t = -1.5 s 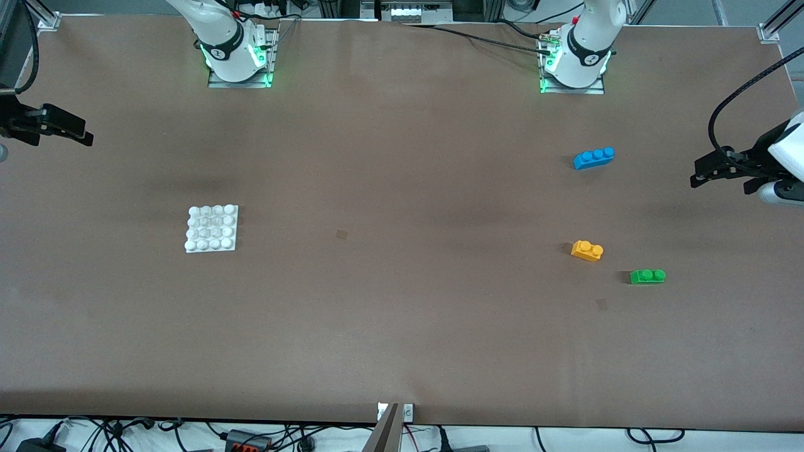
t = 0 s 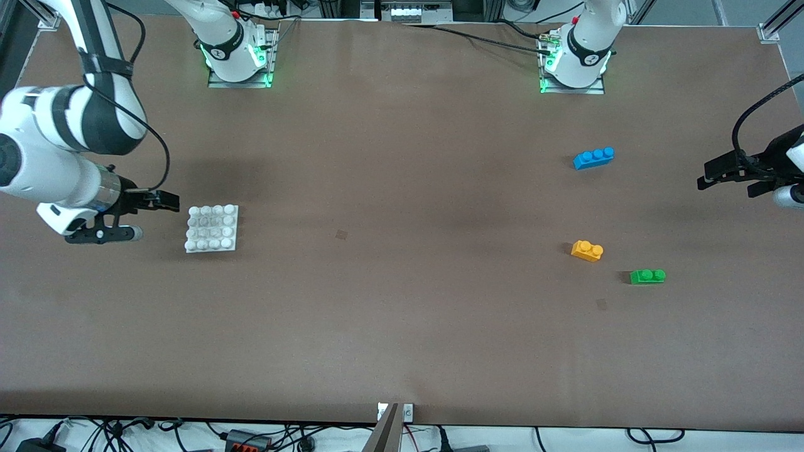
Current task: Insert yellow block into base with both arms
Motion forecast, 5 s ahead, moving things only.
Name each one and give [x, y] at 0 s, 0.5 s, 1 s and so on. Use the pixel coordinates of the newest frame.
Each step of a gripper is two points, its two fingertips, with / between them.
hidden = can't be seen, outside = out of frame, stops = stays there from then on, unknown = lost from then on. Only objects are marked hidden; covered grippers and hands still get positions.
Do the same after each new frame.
white studded base: [212, 229] [212, 229] [212, 229] [235, 227] [259, 225] [292, 224] [359, 225] [406, 222] [426, 215] stops
robot's left gripper: [699, 185]/[745, 190] [700, 185]/[745, 191] [700, 185]/[745, 191] [700, 186]/[745, 191] [700, 186]/[745, 192] [693, 193]/[737, 199] [624, 228]/[660, 236] [601, 245]/[636, 255] [585, 246]/[619, 259] [580, 243]/[612, 256] [576, 241]/[608, 254]
robot's right gripper: [137, 210]/[175, 208] [162, 225]/[195, 224] [179, 233]/[204, 232] [183, 233]/[204, 232] [199, 233]/[219, 231] [266, 228]/[286, 226] [335, 229]/[355, 228] [385, 226]/[405, 224] [402, 220]/[423, 216] [391, 223]/[423, 219] [329, 216]/[366, 211]

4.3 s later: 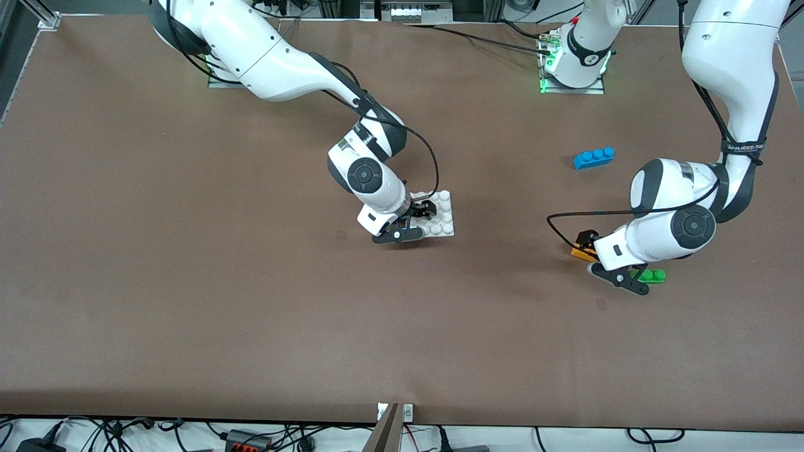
robot's left gripper: [581, 245]/[614, 258] [578, 242]/[610, 255] [575, 240]/[607, 254] stops
robot's right gripper: [397, 221]/[427, 217] [370, 219]/[404, 215] [258, 220]/[297, 214] [135, 182]/[181, 177] [72, 156]/[121, 150] [48, 142]/[95, 141] [13, 131]/[62, 133] [16, 130]/[66, 131] [14, 128]/[64, 130] [11, 128]/[60, 130] [9, 132]/[59, 135]

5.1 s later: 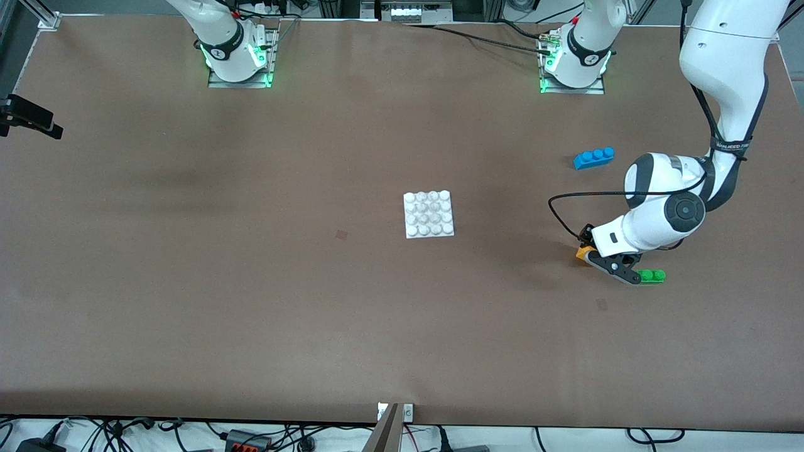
robot's left gripper: [582, 243]/[604, 253] [568, 239]/[591, 250] [477, 230]/[502, 233] [430, 226]/[454, 228] [423, 216]/[447, 218] [419, 207]/[443, 209] [415, 201]/[439, 203] stops

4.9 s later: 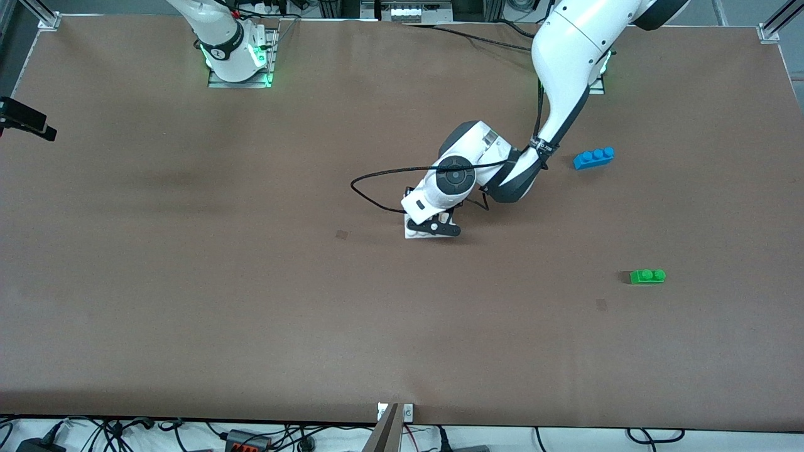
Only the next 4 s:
robot's left gripper: [414, 203]/[437, 205] [413, 202]/[436, 205] [410, 202]/[440, 206] [431, 216]/[465, 217] [532, 242]/[571, 239] [642, 217]/[684, 211] [686, 182]/[733, 180] [675, 184]/[721, 183] [691, 197]/[743, 194]
robot's right gripper: [3, 133]/[53, 136] [3, 133]/[52, 137] [4, 133]/[53, 137] [4, 133]/[53, 137] [9, 135]/[58, 138] [52, 142]/[101, 147] [45, 142]/[93, 148] stops

